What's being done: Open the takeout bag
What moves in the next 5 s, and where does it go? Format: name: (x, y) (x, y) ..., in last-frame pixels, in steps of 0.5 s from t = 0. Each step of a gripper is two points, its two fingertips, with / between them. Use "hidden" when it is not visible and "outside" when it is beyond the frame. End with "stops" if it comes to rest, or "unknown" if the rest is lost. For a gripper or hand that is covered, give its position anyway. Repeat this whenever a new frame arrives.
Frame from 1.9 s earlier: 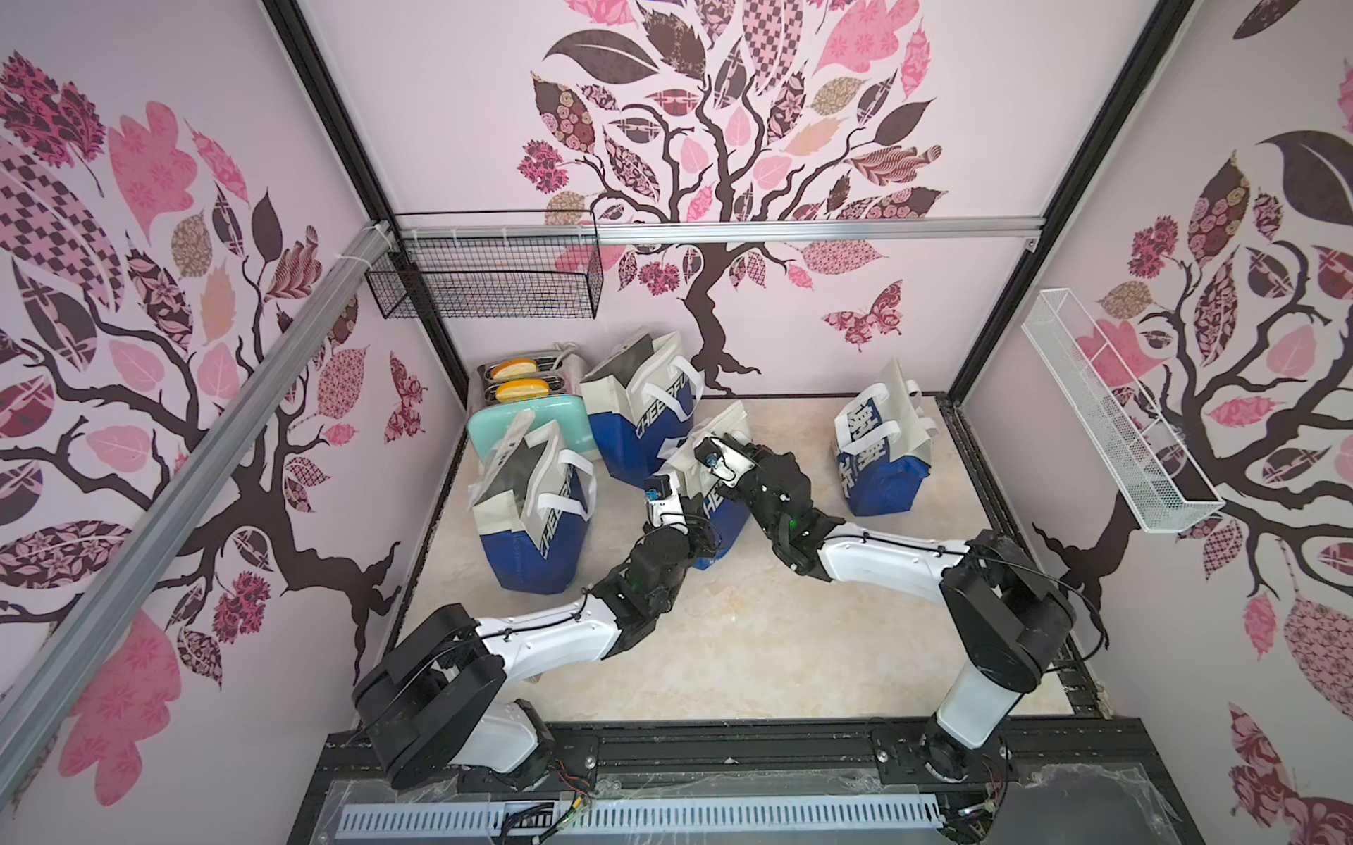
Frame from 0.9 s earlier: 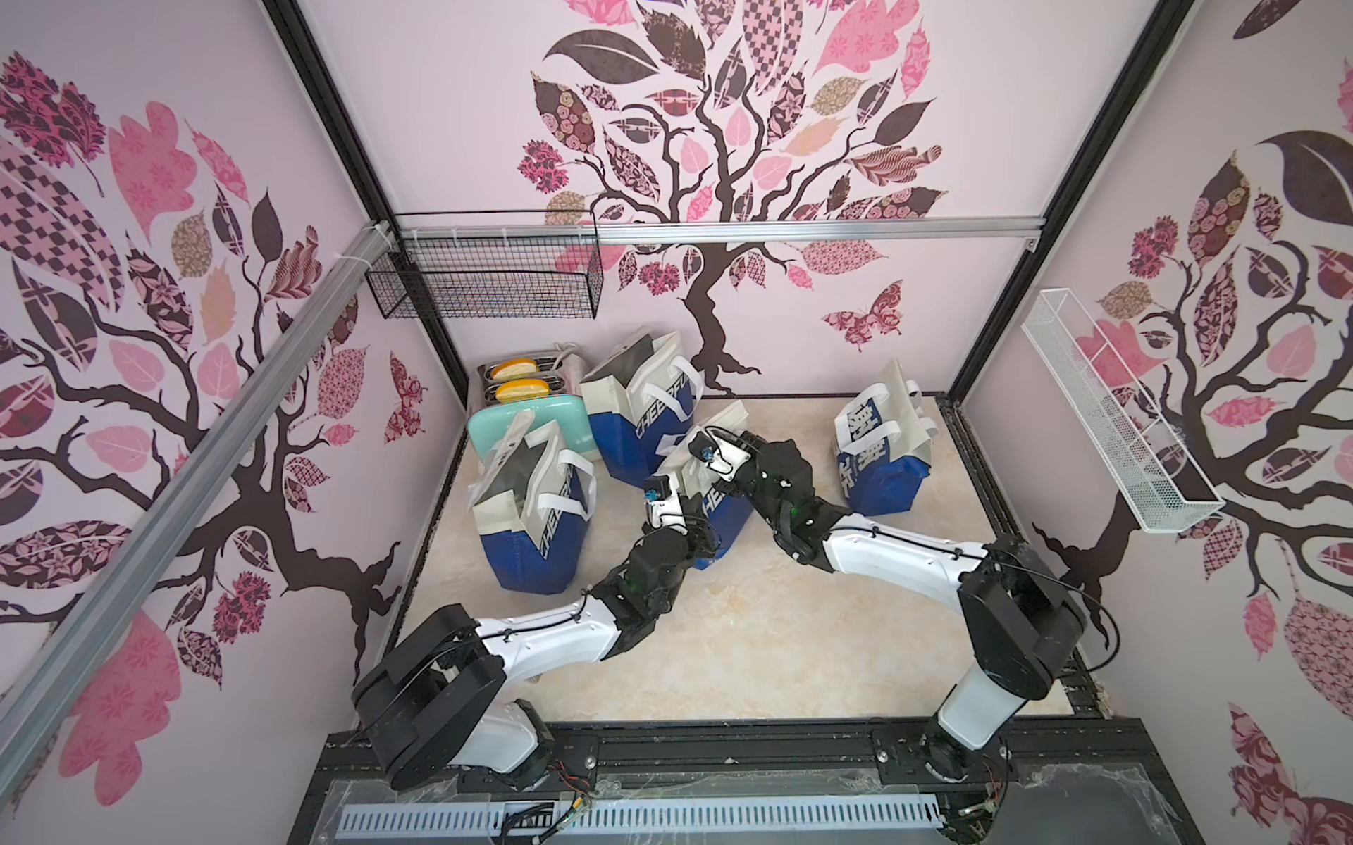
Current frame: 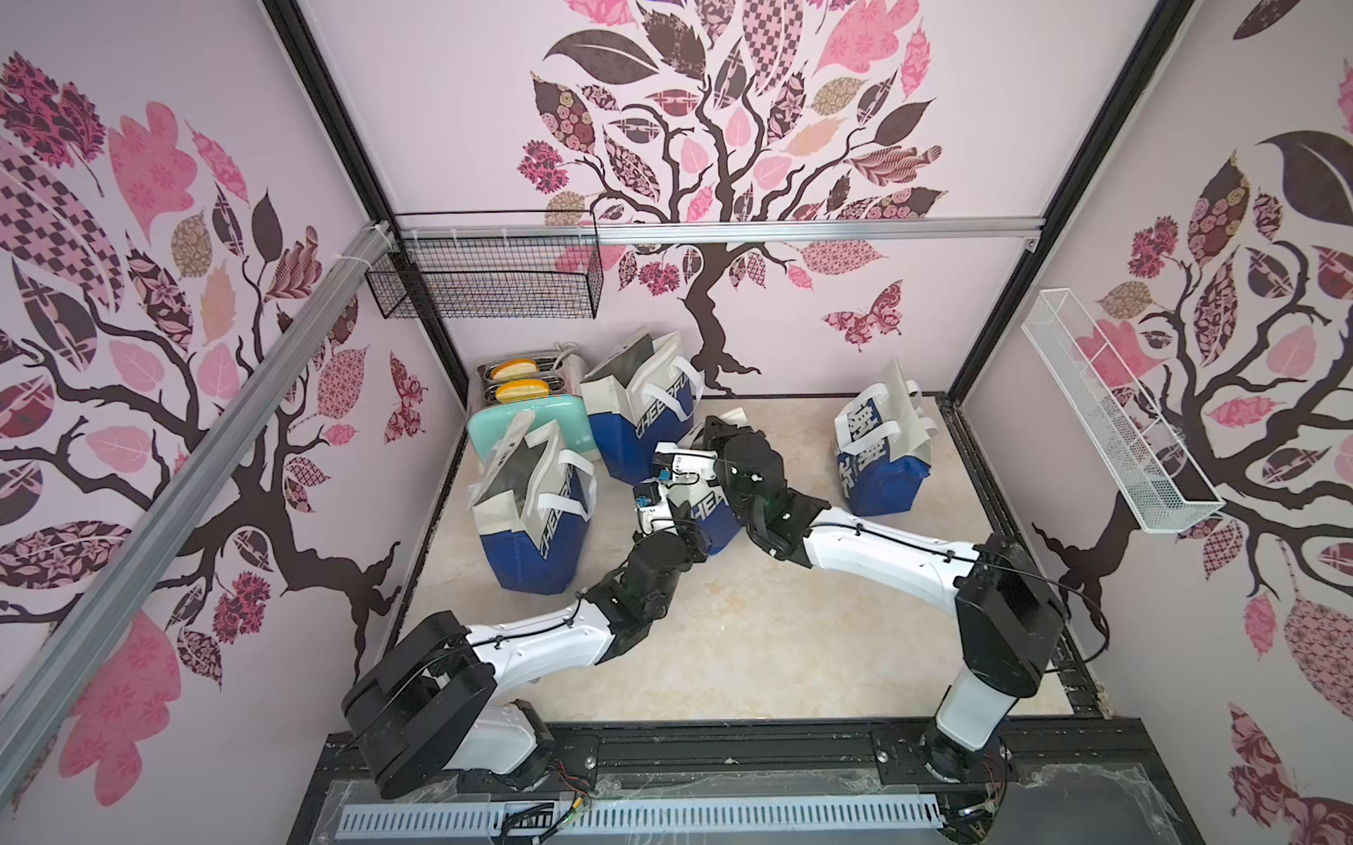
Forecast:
blue and white takeout bag: (706, 486) (709, 492) (712, 499) (712, 499) (712, 499) (714, 499) (722, 494) (735, 470) (746, 448) (743, 443) (740, 438)
robot's left gripper: (688, 507)/(689, 507) (687, 509)/(688, 509) (688, 512)/(689, 512) (689, 513)/(689, 513) (687, 514)/(688, 514) (686, 511)/(687, 511) (687, 514)/(688, 515) (688, 515)/(689, 515) (724, 472)/(725, 472) (708, 447)/(739, 440) (696, 471)/(741, 468)
robot's right gripper: (712, 416)/(712, 416) (711, 418)/(710, 408) (757, 460)/(775, 432) (741, 461)/(761, 433) (732, 456)/(747, 432) (733, 436)/(734, 436) (740, 405)/(740, 404) (745, 398)/(759, 367) (865, 447)/(915, 430) (883, 482)/(936, 474) (892, 412)/(938, 416)

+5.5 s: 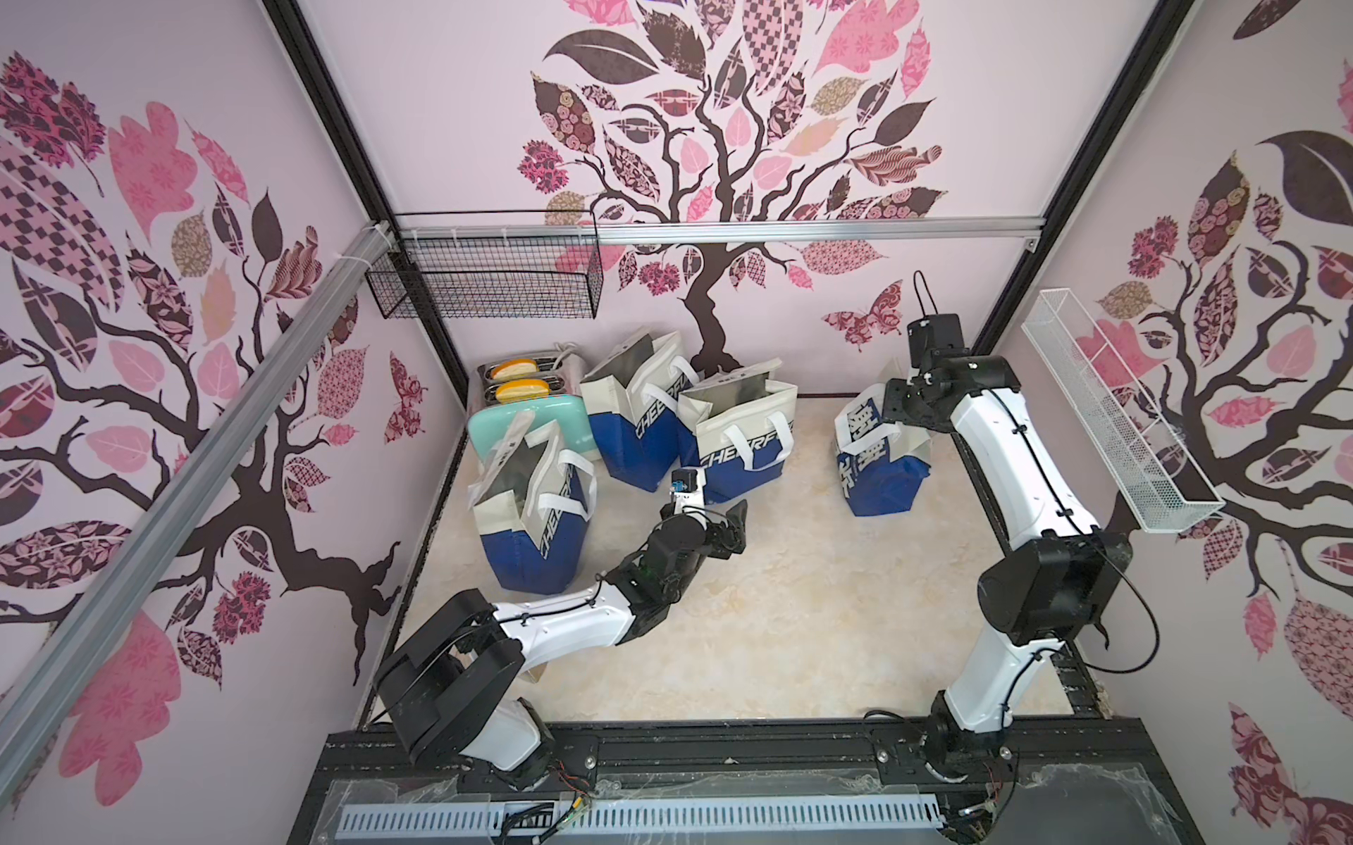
blue and white takeout bag: (884, 446) (885, 457) (886, 469) (833, 530) (818, 513) (834, 515) (830, 510) (825, 496) stops
robot's left gripper: (701, 498)/(745, 504) (691, 508)/(734, 515) (689, 515)/(731, 527) (693, 541)/(729, 570) (708, 589)/(739, 631) (768, 590)/(801, 623) (812, 561)/(844, 579) (781, 520)/(813, 531) (781, 561)/(814, 591) (788, 518)/(829, 549) (801, 498)/(839, 523)
robot's right gripper: (891, 410)/(925, 410) (902, 422)/(916, 421) (911, 442)/(912, 442) (860, 514)/(865, 515) (809, 469)/(838, 488) (870, 487)/(910, 499) (915, 518)/(963, 528) (914, 531)/(962, 539) (897, 516)/(946, 512) (881, 497)/(926, 488) (870, 494)/(911, 483)

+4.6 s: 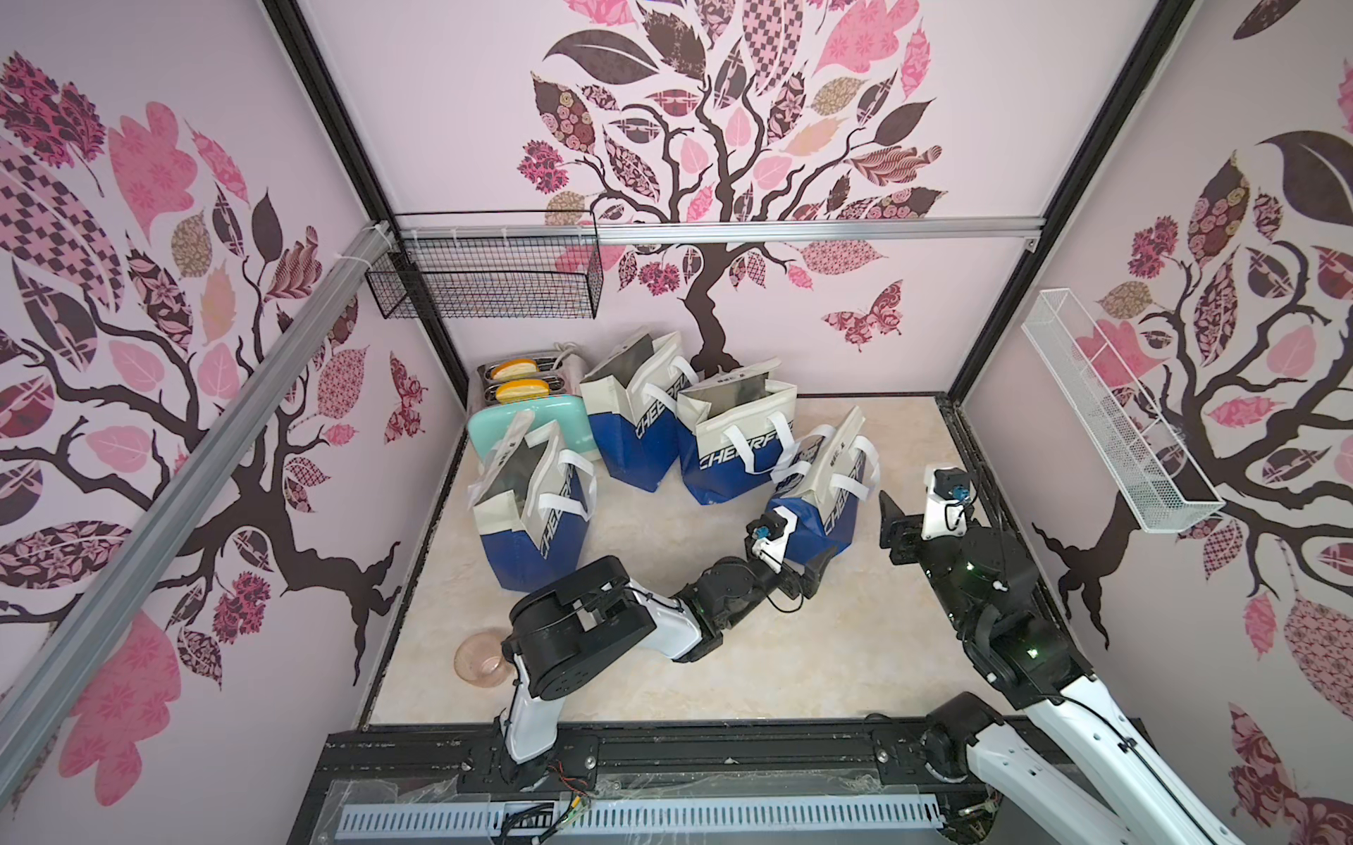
robot's left gripper: (792, 515)/(832, 544) (803, 497)/(839, 520) (808, 500)/(836, 518) (819, 497)/(833, 506) (821, 499)/(835, 508) (826, 501)/(838, 509) stops
robot's right gripper: (881, 493)/(926, 484) (870, 495)/(911, 483) (852, 499)/(889, 477) (846, 506)/(879, 480) (841, 508)/(870, 480) (838, 517)/(863, 490) (834, 519)/(857, 493) (835, 513)/(857, 489) stops

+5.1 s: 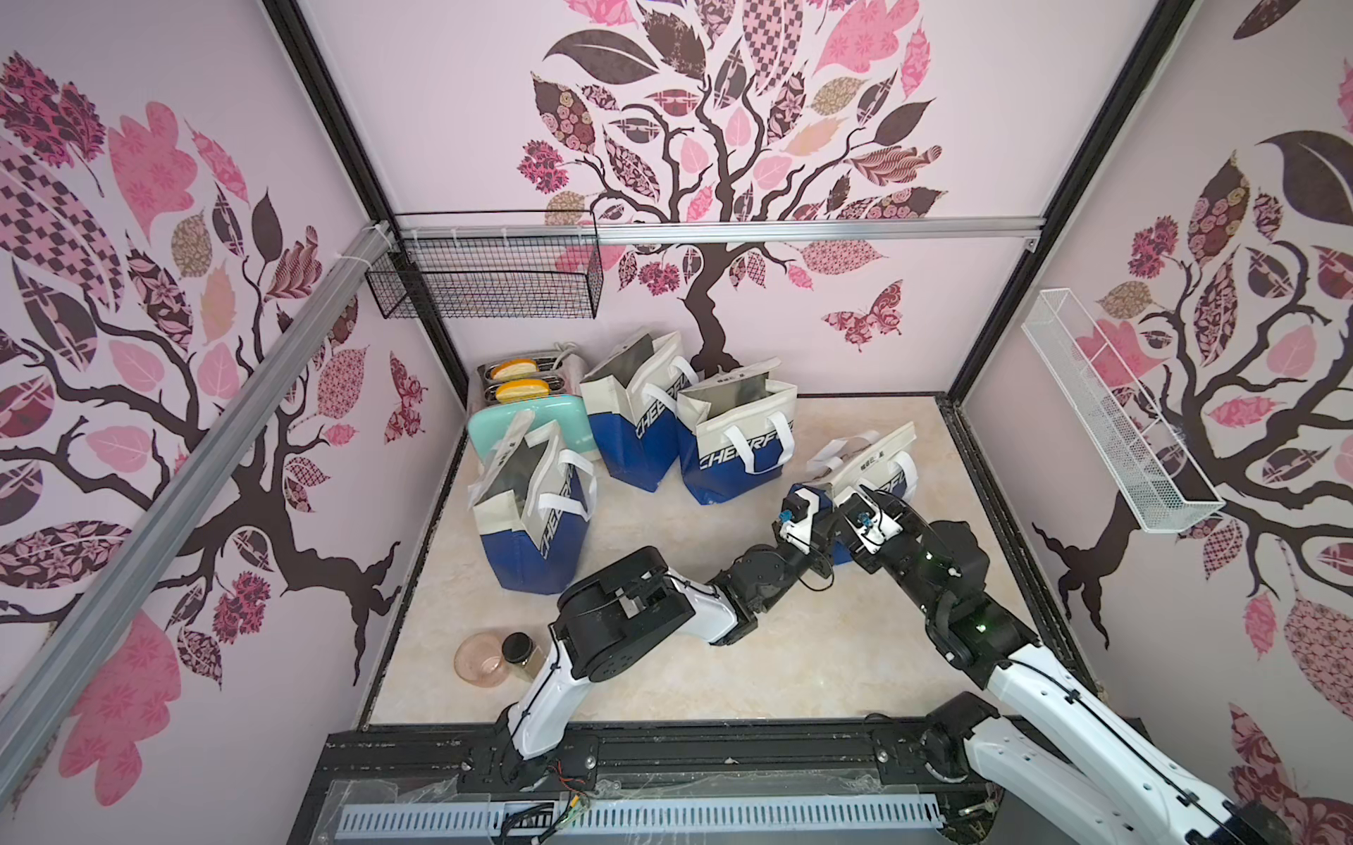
robot's left gripper: (836, 507)/(840, 509) (839, 508)/(840, 509) (839, 508)/(840, 509) (838, 510)/(839, 510) (837, 509)/(838, 510) (829, 507)/(829, 508) (819, 507)/(819, 507) (805, 506)/(806, 506) stops
robot's right gripper: (838, 508)/(860, 486) (837, 504)/(858, 483) (835, 503)/(854, 484) (838, 496)/(854, 481) (829, 496)/(843, 482) (829, 487)/(829, 487) (850, 471)/(850, 471) (839, 456)/(847, 449) (824, 510)/(852, 488) (805, 502)/(835, 478) (797, 500)/(826, 476)

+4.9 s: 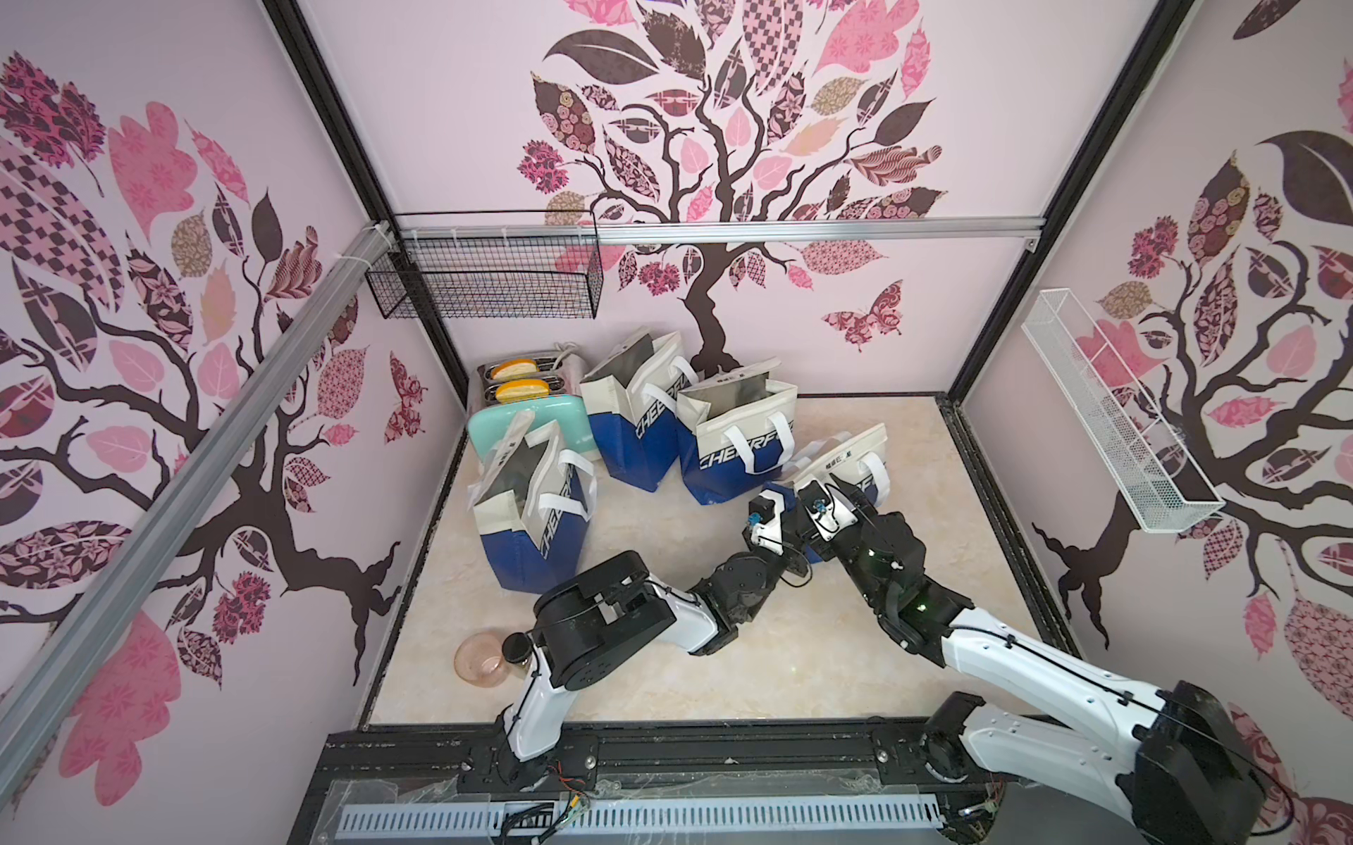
robot's left gripper: (802, 506)/(803, 507) (801, 506)/(802, 506) (799, 505)/(800, 505) (797, 503)/(798, 504) (793, 505)/(794, 505) (793, 503)/(794, 504) (789, 493)/(790, 493) (782, 489)/(783, 489) (779, 481)/(780, 481) (771, 500)/(772, 500) (764, 511)/(765, 511)
robot's right gripper: (799, 499)/(828, 475) (796, 497)/(823, 475) (793, 487)/(816, 468) (788, 483)/(806, 467) (788, 475)/(789, 474) (796, 475)/(797, 475) (808, 465)/(808, 464) (809, 445)/(809, 444) (808, 428)/(809, 428) (812, 457)/(812, 457) (794, 470)/(797, 467)

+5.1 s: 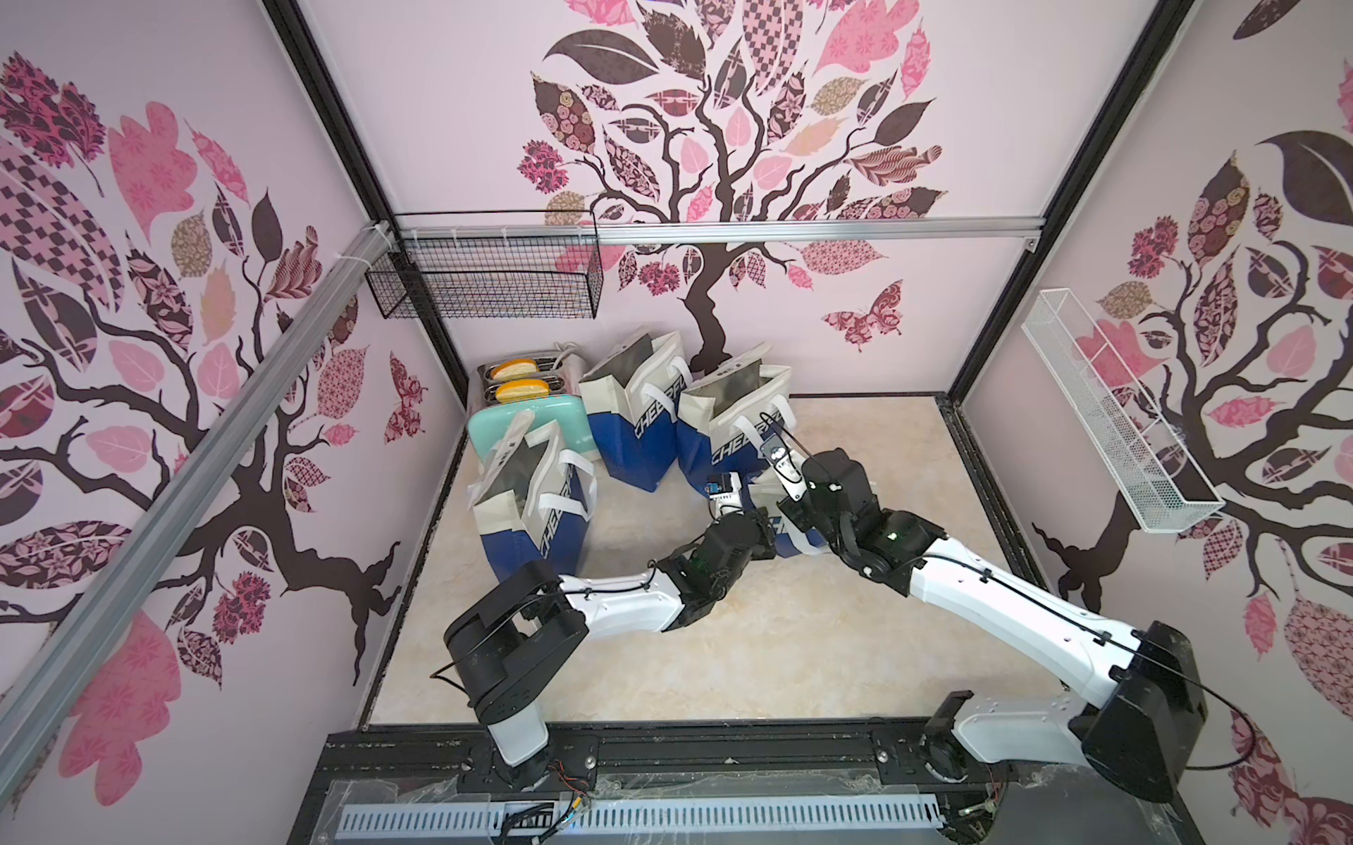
robot's right gripper: (792, 470)/(797, 464) (782, 480)/(795, 467) (779, 474)/(797, 457) (774, 469)/(786, 455) (780, 465)/(781, 465) (796, 459)/(796, 459) (784, 438)/(784, 438) (803, 447)/(818, 427) (816, 477)/(840, 453) (842, 487)/(869, 462) (815, 510)/(838, 482)

